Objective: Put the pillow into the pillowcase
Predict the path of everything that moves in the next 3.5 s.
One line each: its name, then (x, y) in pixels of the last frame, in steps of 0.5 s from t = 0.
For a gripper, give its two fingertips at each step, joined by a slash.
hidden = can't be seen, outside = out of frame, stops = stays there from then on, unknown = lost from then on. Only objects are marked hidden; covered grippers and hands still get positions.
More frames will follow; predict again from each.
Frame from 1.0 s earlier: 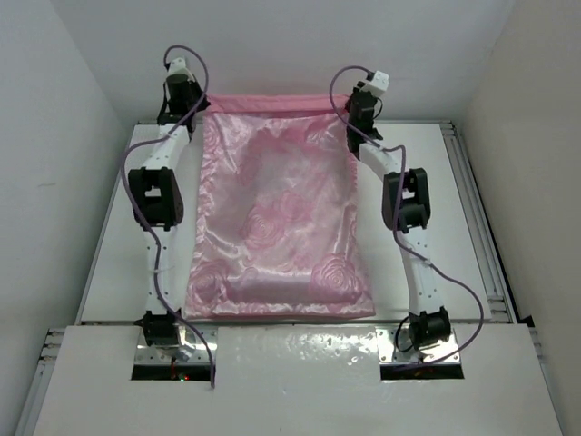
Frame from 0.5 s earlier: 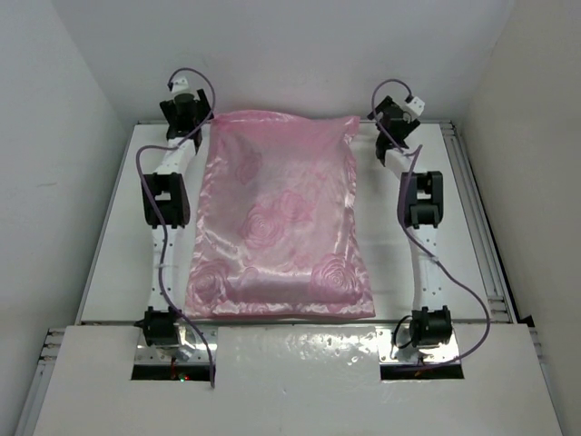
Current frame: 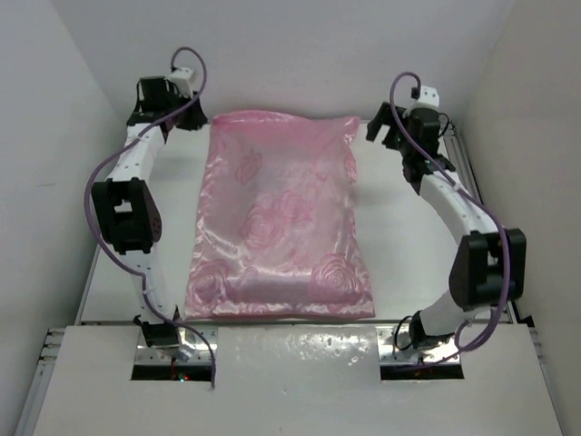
robot's left gripper: (202, 119)/(207, 120) (222, 114)/(226, 114) (219, 125)/(232, 125) (195, 110)/(220, 109) (165, 120)/(189, 116) (166, 205)/(187, 208) (152, 231)/(176, 232) (129, 226)/(157, 227)
robot's right gripper: (371, 124)/(400, 131) (340, 205)/(362, 207) (338, 198)/(359, 203) (328, 203)/(351, 208) (334, 210)/(362, 215) (358, 272)/(382, 280) (370, 261)/(396, 276) (421, 227)/(449, 246)

